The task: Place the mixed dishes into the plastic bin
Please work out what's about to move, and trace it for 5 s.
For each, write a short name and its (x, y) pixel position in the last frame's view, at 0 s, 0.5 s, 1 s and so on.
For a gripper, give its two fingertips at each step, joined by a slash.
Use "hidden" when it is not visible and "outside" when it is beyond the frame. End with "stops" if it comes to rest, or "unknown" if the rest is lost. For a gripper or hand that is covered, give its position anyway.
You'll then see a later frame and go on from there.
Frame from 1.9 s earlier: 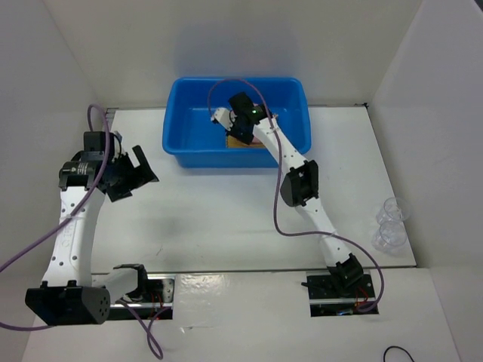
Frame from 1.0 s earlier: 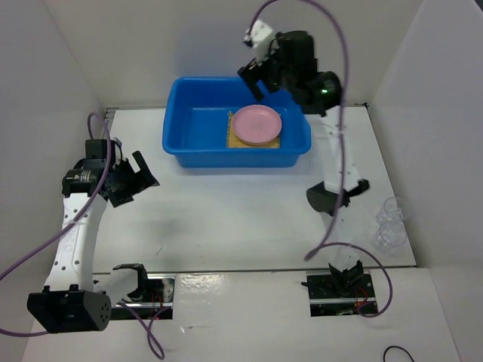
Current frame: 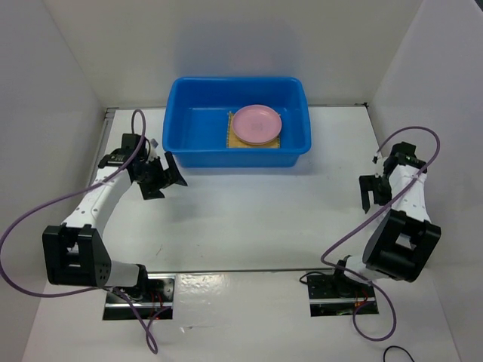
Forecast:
robot's left gripper: (165, 195)/(186, 184) (165, 201)/(186, 189) (163, 206)/(184, 192) (160, 208)/(181, 195) (158, 213)/(178, 198) (158, 216)/(178, 200) (158, 220)/(178, 203) (161, 218)/(181, 202) (165, 214)/(184, 199) (168, 204)/(188, 191) (170, 203)/(190, 191)
robot's right gripper: (366, 212)/(393, 211) (381, 215)/(381, 215) (310, 102)/(311, 102) (215, 122)/(215, 122) (214, 143)/(215, 142) (217, 145)/(218, 143) (210, 148)/(215, 137) (214, 100)/(233, 80) (320, 139)/(346, 128) (367, 224)/(389, 224) (370, 230)/(385, 231)

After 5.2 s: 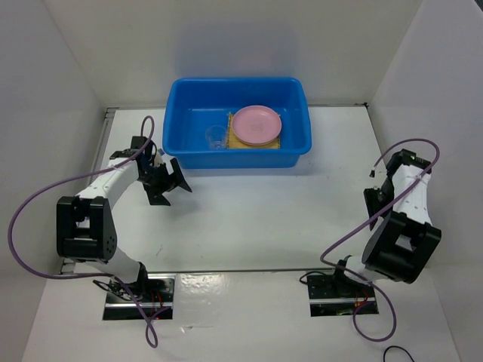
clear plastic cup: hidden hidden hidden hidden (256, 95) hidden hidden hidden hidden hidden (192, 143)
robot's left gripper: (171, 203)/(190, 191) (169, 207)/(189, 194) (168, 210)/(188, 197) (161, 204)/(181, 190) (155, 208)/(176, 193) (153, 210)/(175, 197) (151, 212)/(173, 199) (151, 212)/(173, 199) (148, 212)/(169, 199) (147, 213)/(168, 199) (142, 211)/(162, 196)
robot's right gripper: (372, 229)/(386, 230) (377, 232)/(385, 232) (390, 213)/(390, 213) (352, 77)/(352, 77) (222, 114)/(222, 114) (189, 146)/(189, 146) (193, 145)/(193, 145) (191, 140)/(191, 140) (192, 143)/(192, 141) (196, 144)/(195, 140) (207, 122)/(209, 107)

